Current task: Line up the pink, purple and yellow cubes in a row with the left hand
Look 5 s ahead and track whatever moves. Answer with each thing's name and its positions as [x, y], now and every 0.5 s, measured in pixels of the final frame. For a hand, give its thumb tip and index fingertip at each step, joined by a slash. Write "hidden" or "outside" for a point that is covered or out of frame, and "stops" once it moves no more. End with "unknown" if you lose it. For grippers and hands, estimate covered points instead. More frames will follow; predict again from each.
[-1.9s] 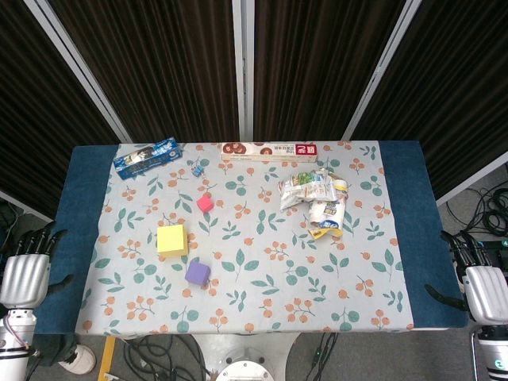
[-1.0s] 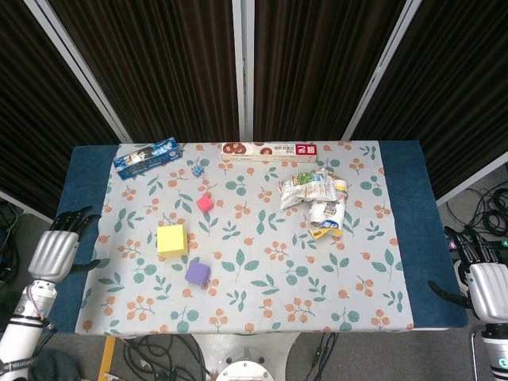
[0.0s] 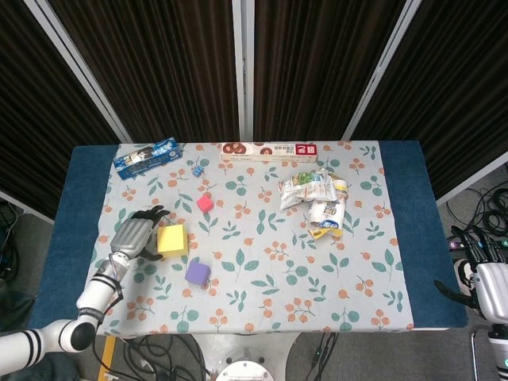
yellow cube: [172, 240] [172, 240] [194, 233] [220, 234] [235, 238] stops
purple cube: [198, 273] [198, 273] [198, 273] [198, 273] [198, 273] [198, 273] [198, 273] [198, 273] [194, 266] [190, 247] [203, 234]
left robot hand: [162, 256]/[170, 213] [170, 256]/[176, 216] [191, 248]/[197, 213] [216, 248]/[224, 215] [229, 252]/[242, 216] [209, 250]/[226, 212] [191, 272]/[210, 235] [191, 287]/[210, 255] [190, 279]/[205, 252] [189, 258]/[198, 235] [202, 245]/[210, 222]
right robot hand: [435, 281]/[452, 227] [437, 282]/[454, 229] [439, 283]/[457, 229] [441, 282]/[459, 229] [443, 282]/[462, 229] [442, 282]/[461, 228] stops

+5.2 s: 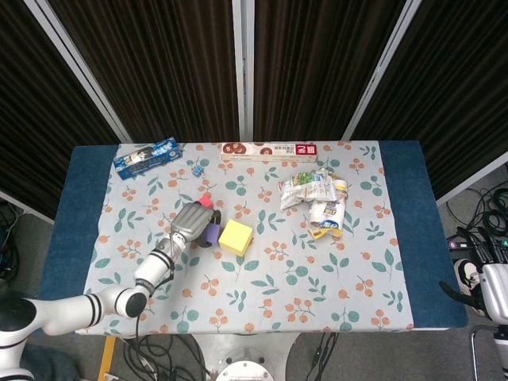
yellow cube: [236, 237] [241, 238] [241, 238] [241, 238] [241, 238] [248, 239] stops
purple cube: [210, 233] [218, 238] [218, 235] [219, 236] [219, 236] [226, 237] stops
left robot hand: [210, 244]/[218, 221] [217, 249]/[225, 225] [216, 247]/[226, 220] [217, 249]/[231, 216] [197, 238]/[211, 202] [216, 238]/[230, 204] [211, 234]/[222, 199] [205, 224]/[210, 191] [207, 218]/[210, 188] [207, 214]/[209, 185] [203, 212]/[206, 187]

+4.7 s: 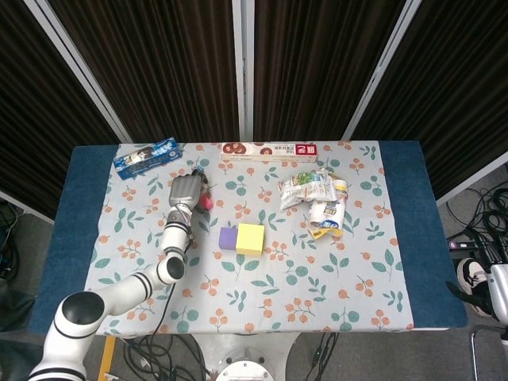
pink cube: [205, 203] [204, 203] [204, 203] [208, 204] [209, 204] [203, 210] [199, 223] [203, 233] [207, 236] stops
left robot hand: [205, 212]/[207, 183] [202, 213]/[205, 189] [202, 214]/[204, 194] [207, 216]/[212, 196] [207, 214]/[211, 196] [201, 220]/[205, 202] [199, 233]/[201, 215] [202, 243]/[205, 225] [206, 246]/[210, 229] [208, 249]/[213, 228] [203, 247]/[210, 215]

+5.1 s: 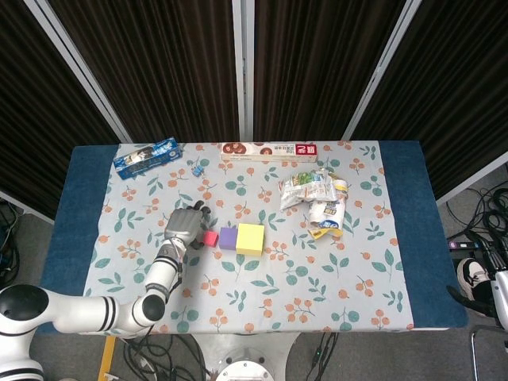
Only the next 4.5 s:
left robot hand: [202, 246]/[210, 212] [200, 248]/[208, 214] [205, 248]/[213, 213] [210, 248]/[218, 212] [207, 248]/[214, 213] [200, 243]/[206, 208] [206, 241]/[214, 206] [208, 240]/[215, 206] [176, 217]/[178, 178] [107, 237]/[100, 196]
right robot hand: [448, 287]/[466, 232] [447, 286]/[466, 232] [450, 287]/[470, 233] [453, 288]/[474, 234] [453, 288]/[475, 234] [452, 287]/[474, 233] [454, 288]/[476, 234] [456, 287]/[479, 233] [453, 283]/[474, 230] [442, 283]/[460, 232]

